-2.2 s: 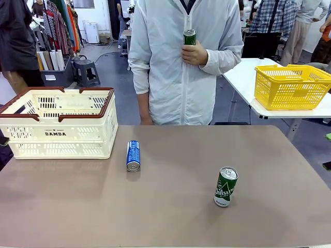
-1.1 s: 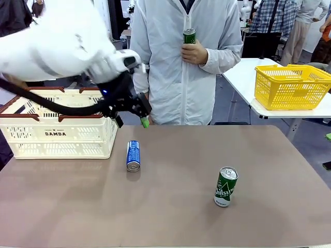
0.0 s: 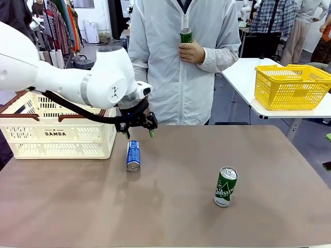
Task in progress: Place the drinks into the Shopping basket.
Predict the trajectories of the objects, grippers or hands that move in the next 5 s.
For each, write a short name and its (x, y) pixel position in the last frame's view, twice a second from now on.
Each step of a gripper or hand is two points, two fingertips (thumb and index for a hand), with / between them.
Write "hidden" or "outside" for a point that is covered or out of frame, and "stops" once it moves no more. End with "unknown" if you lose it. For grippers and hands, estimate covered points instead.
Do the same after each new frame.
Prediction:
blue drink can: (133, 156) (133, 156) (133, 156) (134, 156) (125, 143) (109, 122) (94, 101) (50, 92) (55, 106) (60, 121) (66, 136)
robot's left gripper: (151, 136)/(130, 137) (147, 146)/(127, 147) (145, 156)/(124, 157) (145, 157)/(126, 158) (141, 159)/(129, 159) (141, 140)/(128, 141) (109, 103)/(94, 105) (64, 93)/(51, 95) (66, 107)/(53, 108) (72, 127)/(60, 128) (73, 125)/(57, 126)

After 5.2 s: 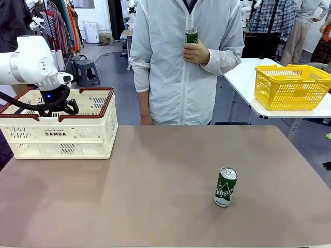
green cider can: (191, 41) (192, 41) (192, 42) (192, 46) (188, 50) (182, 57) (176, 61) (162, 82) (133, 131) (118, 157) (112, 166)
hand on the left: (154, 130)/(149, 137) (154, 130)/(149, 137) (157, 125)/(153, 132) (174, 89)/(176, 97) (180, 61)/(188, 71) (178, 60)/(188, 69) (172, 64)/(183, 71) (155, 83)/(167, 91) (140, 136)/(132, 145) (131, 163)/(115, 172) (125, 173)/(109, 181)
hand on the right: (199, 40)/(184, 46) (199, 40)/(184, 46) (200, 41)/(184, 47) (198, 46)/(183, 51) (192, 50)/(180, 55) (190, 60)/(181, 79) (204, 125)/(209, 131) (209, 128)/(214, 134) (208, 125)/(212, 130) (207, 124)/(211, 128) (205, 123)/(210, 127)
robot's left gripper: (74, 122)/(55, 124) (74, 110)/(53, 113) (70, 92)/(51, 106) (33, 106)/(32, 133) (27, 113)/(29, 140) stops
robot's right gripper: (329, 168)/outside (329, 168)/outside (329, 168)/(330, 139) (329, 168)/(330, 139) (329, 168)/(330, 139) (329, 168)/(330, 139) (329, 168)/(330, 139) outside (285, 168)/(261, 159) (263, 167)/(239, 166) (253, 173)/(223, 171)

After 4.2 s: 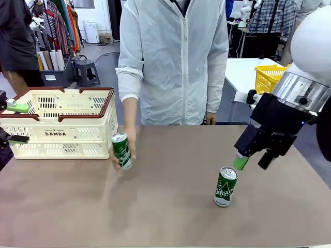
green cider can: (226, 187) (226, 187) (226, 187) (226, 187) (226, 187) (226, 187) (227, 185) (210, 183) (180, 182) (150, 180) (150, 181)
green cider can: (122, 151) (116, 161) (110, 170) (104, 179) stops
hand on the left: (134, 158)/(118, 166) (128, 167)/(113, 176) (123, 177)/(107, 185) (117, 186)/(102, 194) (130, 175)/(108, 172) (150, 136)/(139, 137) (141, 123)/(137, 130) (129, 129)/(125, 136) (130, 130)/(126, 137) (132, 130)/(128, 137) outside
hand on the right: (207, 124)/(212, 128) (206, 124)/(210, 127) (205, 123)/(209, 127) (203, 123)/(207, 126) (203, 124)/(208, 127) (198, 128)/(202, 133) (189, 130)/(194, 136) (189, 130)/(193, 137) (193, 131)/(197, 137) (198, 131)/(202, 137) (203, 130)/(207, 137)
robot's left gripper: (29, 111)/(29, 139) (28, 111)/(29, 139) (27, 113)/(27, 140) outside outside (3, 123)/(5, 152) stops
robot's right gripper: (264, 168)/(239, 166) (261, 166)/(235, 163) (252, 182)/(221, 179) (245, 182)/(216, 180) (241, 181)/(213, 179) (235, 184)/(218, 184) (235, 184)/(218, 184) (216, 156)/(199, 156) (162, 166)/(147, 169) (156, 173)/(141, 179) (160, 162)/(137, 170)

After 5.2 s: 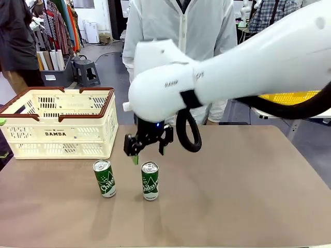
green cider can: (150, 181) (150, 181) (150, 181) (150, 181) (150, 181) (150, 181) (150, 181) (150, 181) (150, 181) (149, 179) (146, 173)
robot's left gripper: (5, 124)/(7, 153) (5, 124)/(7, 153) (5, 124)/(7, 153) (5, 124)/(7, 153) (20, 122)/(15, 150) (140, 122)/(111, 137) (162, 150)/(133, 154) (164, 160)/(137, 165) (166, 173)/(139, 177) (164, 174)/(137, 177) (158, 177)/(141, 178)
robot's right gripper: (162, 152)/(137, 158) (233, 128)/(209, 119) (311, 139)/(305, 112) (323, 145)/(326, 116) (321, 143)/(323, 114) stops

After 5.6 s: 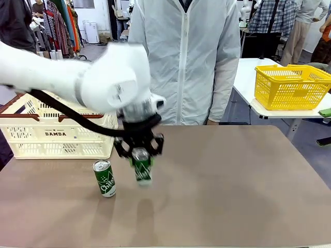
green cider can: (142, 166) (95, 107) (66, 73) (70, 81) (81, 105) (87, 122) (87, 126) stops
robot's left gripper: (152, 165)/(135, 166) (102, 83)/(84, 87) (73, 70)/(58, 75) (75, 72)/(60, 77) (89, 102)/(75, 103) (94, 118)/(81, 119) (92, 120)/(78, 121) (94, 104)/(73, 107) (69, 72)/(50, 85) outside outside

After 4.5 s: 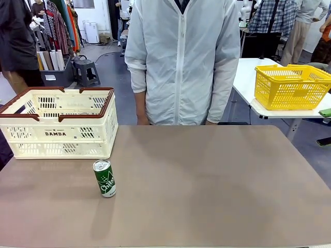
robot's left gripper: outside outside outside (19, 107)/(12, 129) (95, 132)/(72, 144) (109, 154)/(83, 152) (109, 151)/(82, 152) (116, 166)/(89, 167) (115, 172)/(89, 172) (114, 175)/(93, 175) (113, 175)/(97, 176)

